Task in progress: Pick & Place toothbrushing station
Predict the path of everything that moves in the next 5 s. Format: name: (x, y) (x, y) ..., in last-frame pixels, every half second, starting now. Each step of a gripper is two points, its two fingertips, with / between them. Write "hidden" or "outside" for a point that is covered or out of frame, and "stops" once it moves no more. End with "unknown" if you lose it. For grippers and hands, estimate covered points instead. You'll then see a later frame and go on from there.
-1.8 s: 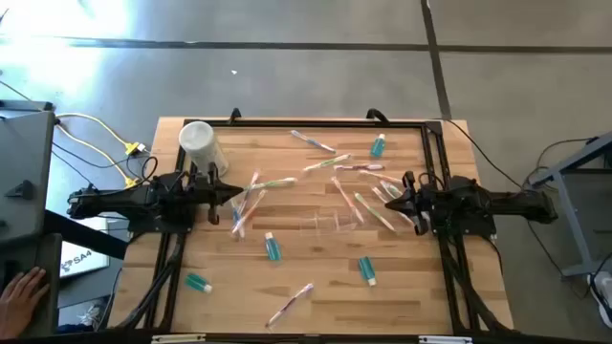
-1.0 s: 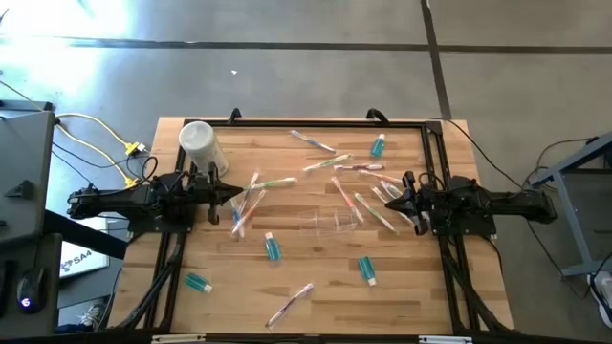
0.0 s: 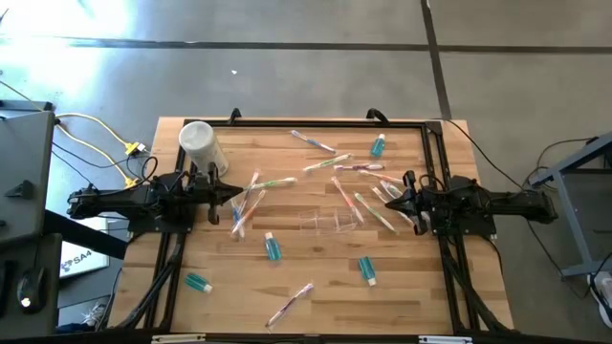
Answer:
small teal mouthwash bottle: (378, 145) (378, 145) (378, 145) (378, 145) (378, 145) (378, 145) (378, 145) (378, 145) (375, 147) (367, 151) (353, 174)
robot's right gripper: (385, 206)/(385, 206) (387, 208)/(387, 208) (389, 211)/(389, 211) (384, 181)/(384, 181) (380, 151)/(391, 144) (372, 138)/(386, 137) (372, 141)/(385, 143) (373, 147)/(386, 149) (380, 148)/(383, 148) (383, 146)/(386, 144) (350, 182)/(352, 178)

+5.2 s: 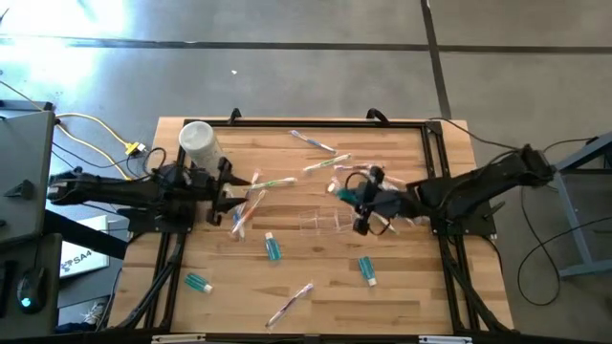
small teal mouthwash bottle: (343, 194) (333, 204) (331, 209) (327, 203) (329, 204) (328, 206) (324, 214) (325, 213) (327, 208) (324, 208) (323, 212)
robot's left gripper: (255, 185)/(252, 201) (310, 193)/(305, 211) (320, 191)/(315, 209) (326, 193)/(322, 211) (326, 197)/(322, 212) (324, 202)/(323, 208) (324, 210)/(321, 216) (332, 221)/(330, 227) (334, 205)/(333, 210) (330, 205)/(329, 210) (328, 209)/(327, 214)
robot's right gripper: (341, 198)/(342, 193) (329, 208)/(330, 203) (327, 211)/(328, 207) (324, 206)/(325, 201) (325, 206)/(326, 202) (324, 210)/(326, 204) (339, 220)/(347, 196) (368, 208)/(384, 193) (373, 207)/(390, 192) stops

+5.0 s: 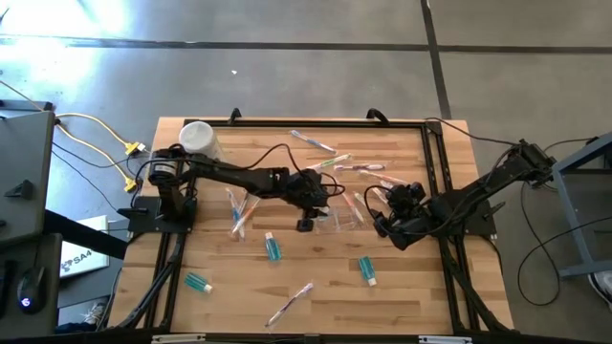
robot's left gripper: (328, 209)/(327, 214) (332, 210)/(331, 216) (333, 209)/(332, 215) (333, 206)/(332, 216) (335, 205)/(334, 216) (337, 200)/(335, 211) (318, 202)/(316, 213) (314, 209)/(311, 220) (310, 213)/(308, 224) (306, 219)/(304, 230) (305, 219)/(303, 230)
robot's right gripper: (372, 208)/(389, 192) (371, 207)/(388, 191) (371, 207)/(388, 191) (371, 207)/(388, 191) (371, 207)/(388, 191) (370, 206)/(387, 190) (376, 227)/(390, 211) (377, 225)/(387, 211) (380, 225)/(391, 214) (385, 224)/(385, 224) (398, 217)/(399, 216)

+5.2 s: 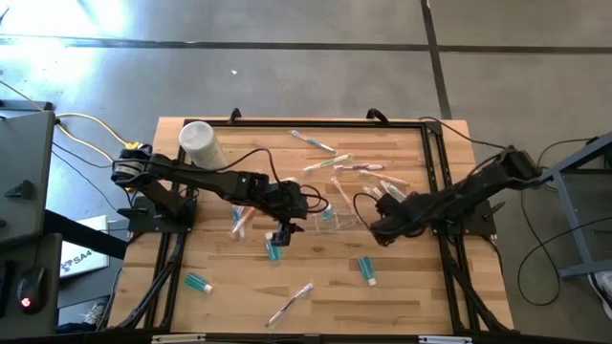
wrapped green toothbrush: (375, 212) (360, 223) (350, 222) (344, 216) (341, 217) (328, 214) (308, 206) (309, 199) (312, 201) stops
robot's left gripper: (305, 220)/(304, 231) (322, 218)/(320, 229) (339, 212)/(335, 225) (341, 212)/(337, 225) (340, 215)/(339, 218) (329, 218)/(329, 218) (313, 203)/(313, 203) (316, 200)/(316, 200) (319, 202)/(319, 202) stops
robot's right gripper: (392, 217)/(392, 216) (353, 220)/(354, 219) (349, 221)/(350, 220) (346, 216)/(347, 215) (345, 218)/(345, 217) (344, 226)/(347, 217) (345, 233)/(350, 219) stops

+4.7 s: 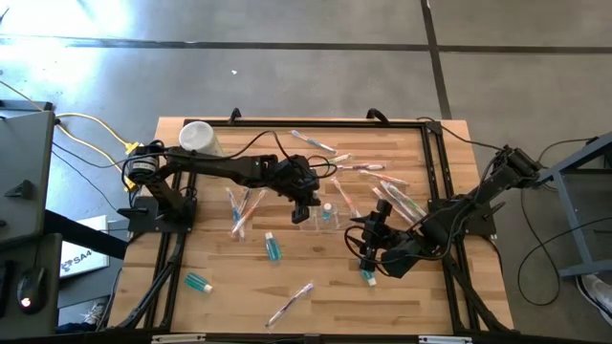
robot's left gripper: (319, 203)/(319, 204) (318, 200)/(319, 207) (315, 194)/(316, 203) (294, 192)/(295, 202) (282, 201)/(282, 212) (279, 200)/(280, 212) stops
robot's right gripper: (347, 234)/(351, 220) (347, 234)/(351, 220) (347, 236)/(351, 222) (384, 220)/(393, 210) (392, 203)/(402, 194) (383, 202)/(390, 194) (379, 201)/(387, 193) (380, 203)/(387, 196) (381, 200)/(382, 199) (378, 204)/(379, 204) (389, 193)/(390, 193)

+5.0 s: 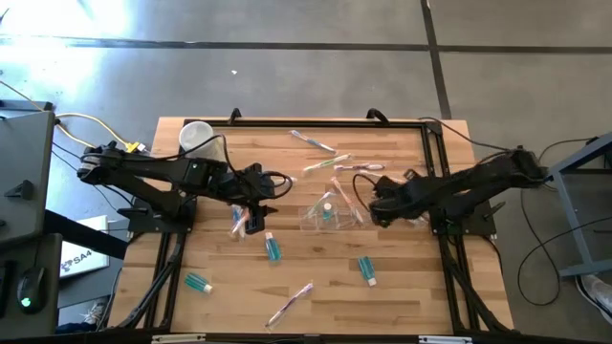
wrapped pink toothbrush: (389, 201) (385, 202) (377, 201) (365, 195) (352, 196) (341, 194) (340, 196) stops
robot's left gripper: (277, 197)/(278, 209) (280, 198)/(280, 210) (291, 210)/(291, 222) (293, 213)/(292, 225) (289, 225)/(289, 238) (285, 230)/(285, 242) (286, 230)/(286, 242) (286, 231)/(285, 244) (279, 237)/(279, 249) (262, 224)/(269, 230) (260, 236)/(269, 240)
robot's right gripper: (389, 193)/(390, 193) (380, 192)/(380, 192) (367, 204)/(367, 204) (361, 189)/(361, 188) (348, 194)/(348, 194) (339, 188)/(339, 188) (338, 194)/(338, 193) (338, 192)/(339, 186) (338, 203)/(338, 189) (341, 206)/(340, 190) (345, 214)/(343, 197)

